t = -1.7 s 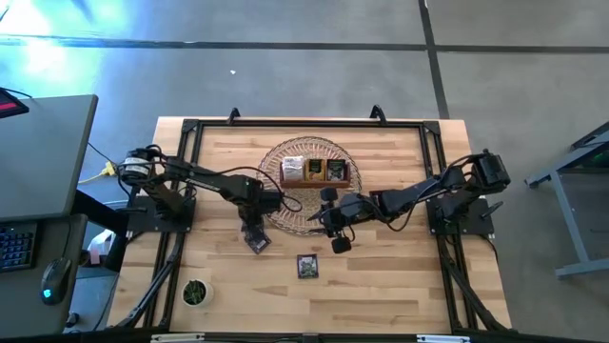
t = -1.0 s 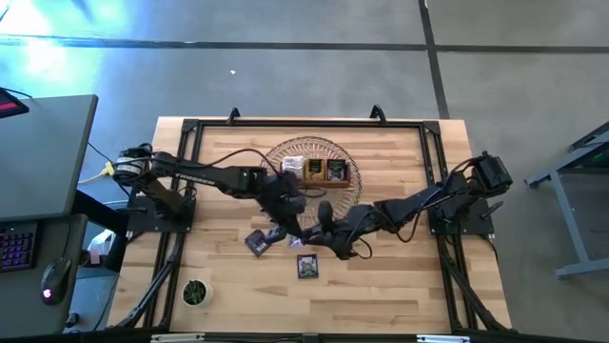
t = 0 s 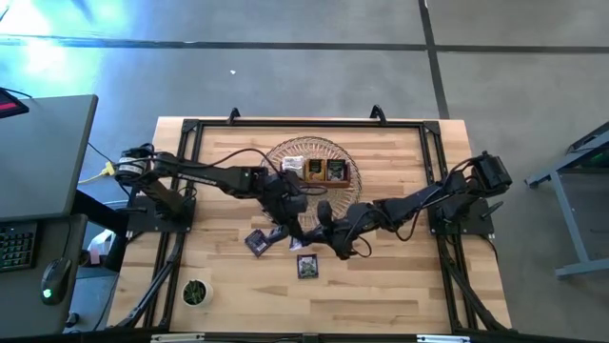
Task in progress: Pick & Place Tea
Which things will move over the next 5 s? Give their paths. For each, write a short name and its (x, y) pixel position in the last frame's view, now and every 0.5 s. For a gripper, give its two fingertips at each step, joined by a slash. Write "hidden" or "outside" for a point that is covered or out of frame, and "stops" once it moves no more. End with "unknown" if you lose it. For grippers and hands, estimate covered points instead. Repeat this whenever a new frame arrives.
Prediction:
purple tea packet: (297, 241) (308, 228) (331, 182) (335, 170) stops
robot's left gripper: (303, 239)/(303, 240) (306, 225)/(307, 232) (300, 206)/(302, 214) (301, 203)/(304, 211) (300, 203)/(303, 211) (299, 203)/(301, 211) (289, 210)/(292, 218) (276, 240)/(278, 250) (251, 226)/(256, 234) (250, 229)/(254, 237) (254, 233)/(257, 241)
robot's right gripper: (307, 241)/(306, 240) (314, 235)/(314, 234) (341, 183)/(341, 183) (342, 169)/(342, 169) (340, 174)/(340, 174) (342, 172)/(341, 166) (338, 186)/(335, 176) (319, 249)/(314, 239) (318, 251)/(314, 240) (315, 252)/(312, 240) (293, 256)/(290, 245)

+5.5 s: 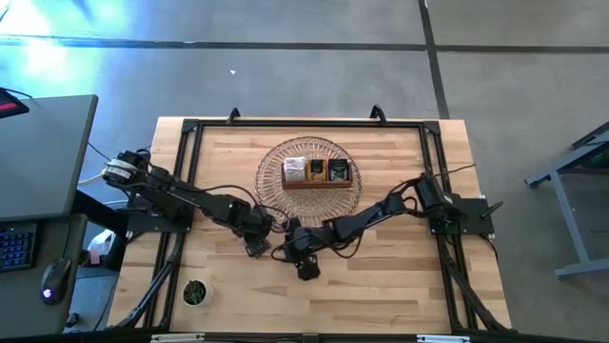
purple tea packet: (258, 242) (260, 243) (273, 244) (300, 242) (327, 244) (324, 252) (324, 256) (333, 252) (339, 250) (335, 249) (333, 233)
robot's left gripper: (251, 237)/(254, 242) (255, 242)/(255, 242) (269, 234)/(269, 234) (298, 229)/(298, 229) (327, 234)/(327, 234) (323, 247)/(323, 247) (320, 251)/(320, 251) (332, 245)/(332, 245) (331, 243)/(331, 243) (334, 237)/(334, 237) (336, 233)/(334, 237)
robot's right gripper: (283, 261)/(279, 252) (285, 259)/(282, 249) (291, 251)/(288, 240) (324, 226)/(322, 216) (333, 227)/(330, 217) (334, 235)/(326, 226) (336, 239)/(327, 231) (345, 248)/(334, 240) (347, 252)/(337, 244) (338, 246)/(337, 245) (337, 246)/(337, 245)

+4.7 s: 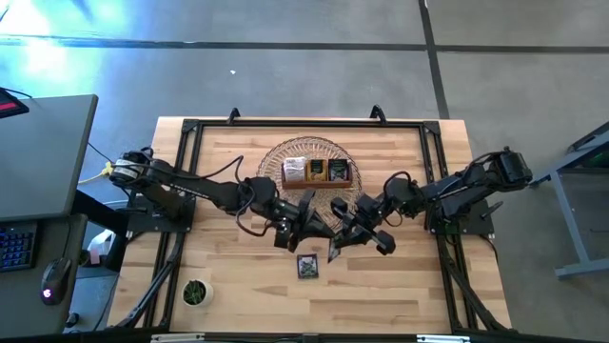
purple tea packet: (334, 249) (332, 222) (330, 196) (338, 172) stops
robot's left gripper: (335, 235)/(335, 235) (339, 223)/(337, 231) (322, 178)/(324, 189) (318, 179)/(319, 190) (317, 179)/(319, 190) (317, 179)/(319, 190) (317, 180)/(319, 191) (309, 243)/(309, 251) (294, 272)/(296, 280) (301, 260)/(303, 268) (306, 247)/(306, 256)
robot's right gripper: (338, 247)/(336, 245) (338, 246)/(336, 245) (333, 216)/(332, 216) (337, 173)/(337, 172) (341, 167)/(341, 167) (339, 168)/(341, 162) (332, 201)/(331, 192) (323, 262)/(321, 254) (323, 270)/(321, 263) (316, 278)/(313, 270) (316, 281)/(313, 273)

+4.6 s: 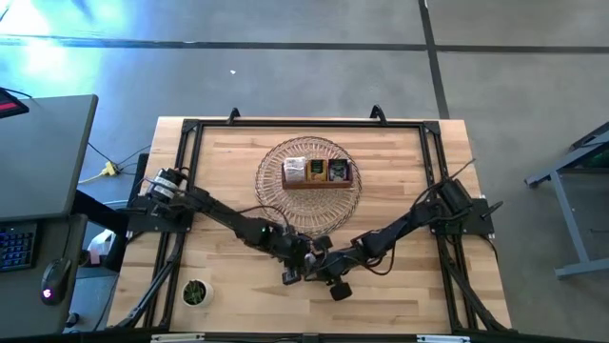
robot's left gripper: (303, 256)/(304, 264) (307, 248)/(307, 256) (303, 258)/(306, 265) (292, 259)/(298, 265) (288, 258)/(293, 265) (281, 259)/(286, 266) (285, 255)/(290, 262) (288, 257)/(293, 264) (280, 253)/(286, 260) (289, 259)/(294, 266) (287, 255)/(292, 262)
robot's right gripper: (314, 278)/(312, 270) (315, 279)/(312, 271) (321, 256)/(319, 249) (321, 261)/(319, 254) (306, 262)/(304, 254) (307, 262)/(306, 254) (310, 263)/(309, 256) (310, 261)/(310, 258) stops

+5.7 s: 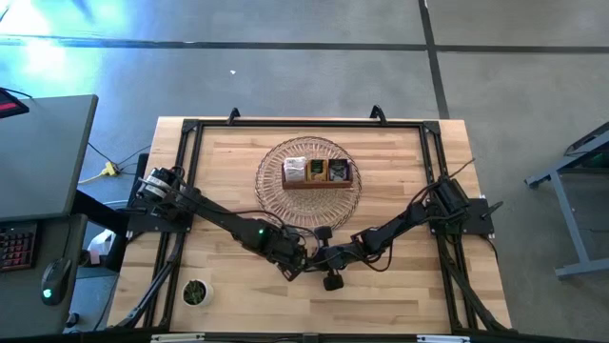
purple tea packet: hidden (296, 258) (296, 258) (296, 257) (295, 256) (295, 255) (297, 254) (306, 250) (317, 232) (336, 171) (338, 172)
robot's left gripper: (285, 255)/(290, 262) (272, 253)/(277, 261) (244, 228)/(250, 235) (275, 246)/(277, 250) (280, 259)/(284, 262) (282, 250)/(287, 253) (287, 251)/(291, 254) (292, 253)/(292, 253) (313, 236)/(313, 236) (327, 170)/(327, 170) (335, 170)/(335, 170)
robot's right gripper: (311, 261)/(311, 261) (311, 261)/(311, 261) (311, 261)/(311, 261) (311, 262)/(311, 261) (308, 258)/(308, 258) (307, 257)/(307, 257) (307, 257)/(307, 257) (308, 259)/(308, 259) (343, 246)/(343, 246) (368, 237)/(368, 237) (376, 227)/(376, 226)

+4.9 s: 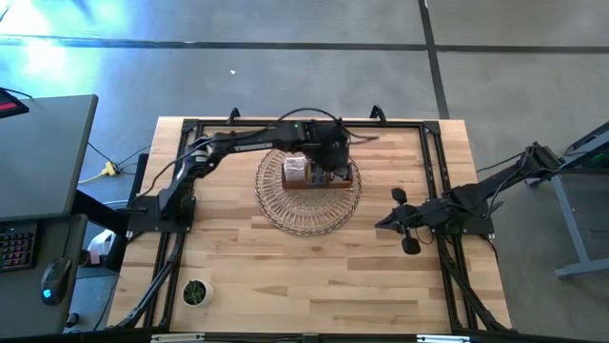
robot's left gripper: (337, 168)/(337, 168) (334, 169)/(334, 169) (336, 166)/(336, 169) (340, 154)/(341, 162) (313, 170)/(316, 178) (287, 176)/(291, 185) (251, 201)/(255, 209) (264, 209)/(267, 217) stops
robot's right gripper: (375, 227)/(375, 227) (376, 226)/(376, 225) (376, 226)/(376, 225) (376, 225)/(376, 225) (377, 194)/(377, 194) (371, 200)/(371, 200) (365, 196)/(365, 196) (343, 162)/(343, 162) (333, 166)/(333, 166) (342, 172)/(342, 172) (342, 179)/(342, 179)

